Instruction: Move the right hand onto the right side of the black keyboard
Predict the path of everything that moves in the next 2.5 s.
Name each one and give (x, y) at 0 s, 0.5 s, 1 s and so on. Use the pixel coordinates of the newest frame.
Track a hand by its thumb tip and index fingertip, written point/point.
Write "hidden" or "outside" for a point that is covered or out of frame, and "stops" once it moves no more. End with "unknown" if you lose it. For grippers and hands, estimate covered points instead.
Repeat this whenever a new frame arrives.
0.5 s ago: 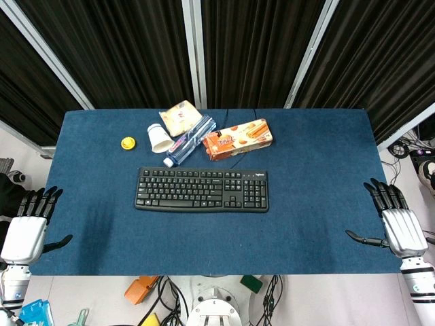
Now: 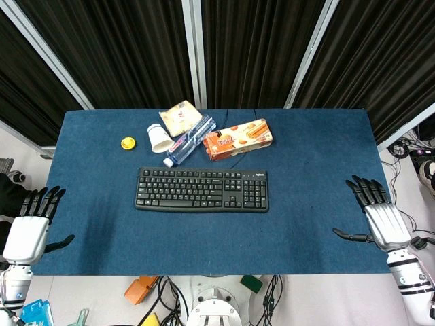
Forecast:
left robot hand: (74, 236)/(65, 190) (72, 236)/(63, 190) (70, 238)/(61, 192) (68, 239)/(59, 194) (66, 239)/(55, 194) (64, 239)/(53, 194)
right robot hand: (333, 230)/(346, 181) (288, 208)/(273, 182) (258, 201)/(247, 183) (240, 197)/(230, 184) (239, 194)/(230, 182) (243, 190)/(236, 179)

